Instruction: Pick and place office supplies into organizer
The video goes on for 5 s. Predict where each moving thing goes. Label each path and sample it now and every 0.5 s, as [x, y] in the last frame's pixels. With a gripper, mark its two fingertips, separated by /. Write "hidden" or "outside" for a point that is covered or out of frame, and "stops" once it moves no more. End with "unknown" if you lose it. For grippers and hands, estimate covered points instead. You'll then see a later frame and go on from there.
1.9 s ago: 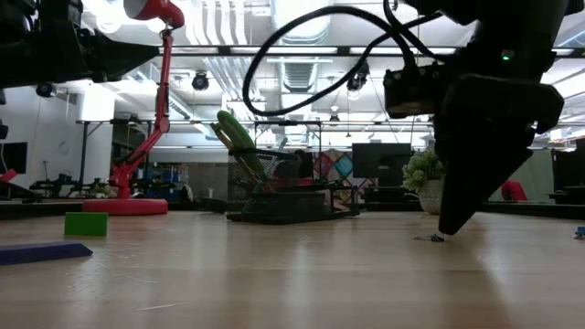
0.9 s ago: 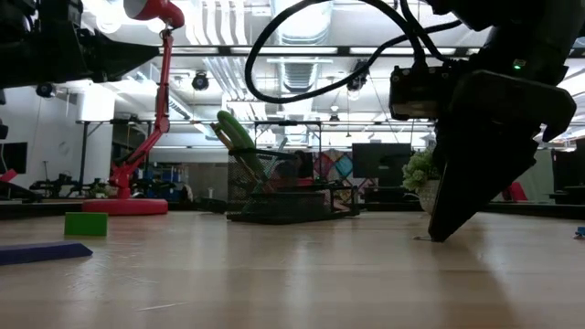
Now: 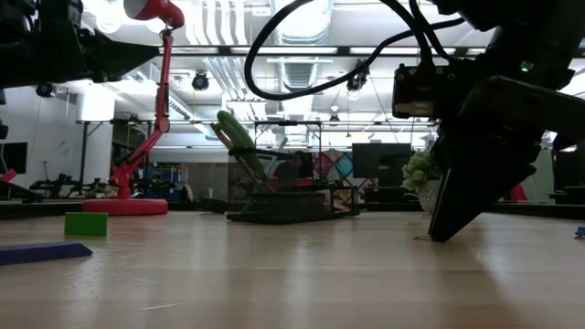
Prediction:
small dark binder clip: [431, 239] [430, 239] [371, 200] [300, 175] [298, 176] [298, 180] hidden hidden hidden hidden hidden
robot's right gripper: [449, 248]/[445, 246] [445, 244]/[443, 242] [378, 203]/[378, 202] [305, 159]/[307, 159] [300, 170]/[301, 170] [301, 176]/[302, 176] [298, 175]/[300, 174] [301, 167]/[304, 167] [400, 149]/[401, 154] outside/[552, 164] outside/[578, 215]

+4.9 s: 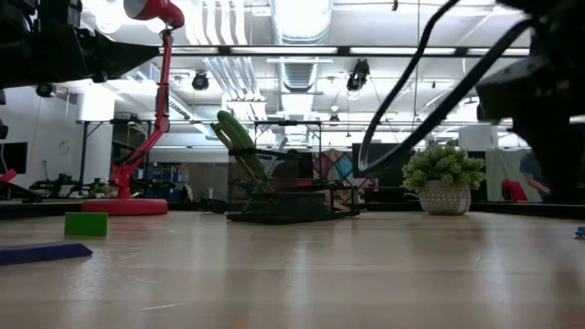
blue binder clip: [581, 233] [581, 233] [581, 233] [582, 234] [539, 223] [429, 195] [335, 174] [301, 186] hidden hidden hidden
robot's right gripper: outside/[567, 201] outside outside/[565, 232] outside/[578, 238] outside [537, 224]/[528, 222] [317, 163]/[317, 162] [300, 187]/[301, 186] [298, 185]/[300, 183] [285, 171]/[291, 168] [237, 36]/[241, 41]

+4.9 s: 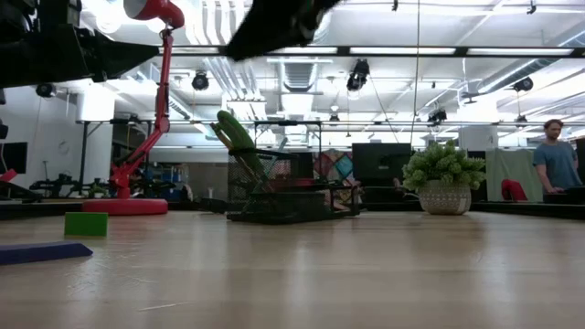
green eraser: [86, 224] [86, 224] [86, 224] [86, 224] [86, 224] [86, 224] [86, 224] [86, 224] [86, 224] [95, 219] [203, 158]
robot's left gripper: [158, 54]/[158, 54] [158, 56]/[158, 56] [158, 56]/[158, 56] [158, 55]/[158, 55] [165, 55]/[159, 51] [177, 49]/[161, 33] [127, 128]/[107, 114] [97, 194]/[75, 193] [97, 219]/[76, 224] [94, 224]/[85, 227] [200, 158]/[200, 158]
robot's right gripper: [230, 58]/[235, 61] [360, 8]/[360, 11] [403, 41]/[403, 41] [401, 45]/[401, 45] stops

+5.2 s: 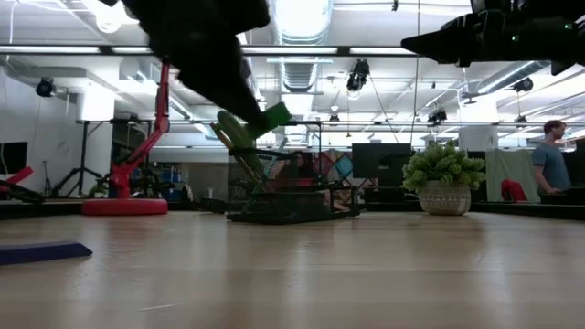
green eraser: [269, 121] [300, 146] [308, 133] [315, 120] [316, 109] [323, 95] [326, 127] [321, 156] [311, 174] [300, 182] [300, 183]
green-handled scissors: [247, 154] [251, 154] [255, 151] [259, 147] [254, 152] [252, 154] [252, 154] [252, 154] [252, 154] [251, 154] [247, 155]
robot's left gripper: [273, 118]/[273, 118] [300, 146]/[301, 146] [299, 144]/[299, 144] [310, 127]/[310, 127] [313, 106]/[314, 106] [321, 89]/[321, 89] [322, 131]/[322, 131] [317, 156]/[318, 156] [300, 174]/[300, 174] [293, 177]/[295, 179] [289, 175]/[296, 183]

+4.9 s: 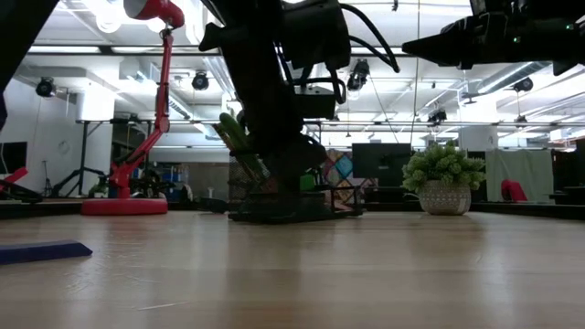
green eraser: [301, 184] [295, 182] [289, 181] [281, 197] [273, 213] stops
purple eraser: [38, 253] [38, 253] [38, 253] [38, 253] [38, 253] [38, 253] [38, 253] [38, 253] [38, 253] [40, 255] [82, 235]
green-handled scissors: [248, 154] [243, 155] [238, 155] stops
robot's left gripper: [290, 175]/[295, 182] [288, 167]/[297, 173] [277, 173]/[286, 178] [271, 168]/[281, 172] [269, 166]/[281, 172] [269, 104]/[280, 92] [160, 88]/[179, 58] [29, 199]/[40, 195] [13, 248]/[17, 261] [20, 255]/[19, 261] [66, 227]/[67, 228]

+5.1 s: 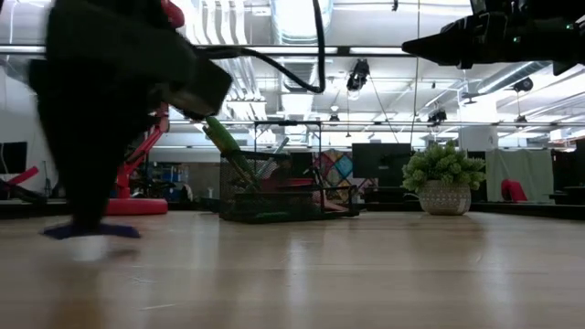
purple eraser: [90, 231] [245, 184] [277, 169] [274, 175] [272, 178] [271, 202] [271, 211] stops
robot's left gripper: [96, 217]/[97, 218] [247, 170]/[249, 170] [273, 159]/[276, 160] [270, 165]/[273, 167] [268, 167]/[271, 168] [265, 166]/[275, 171] [271, 143]/[282, 141] [87, 118]/[92, 114] outside outside outside

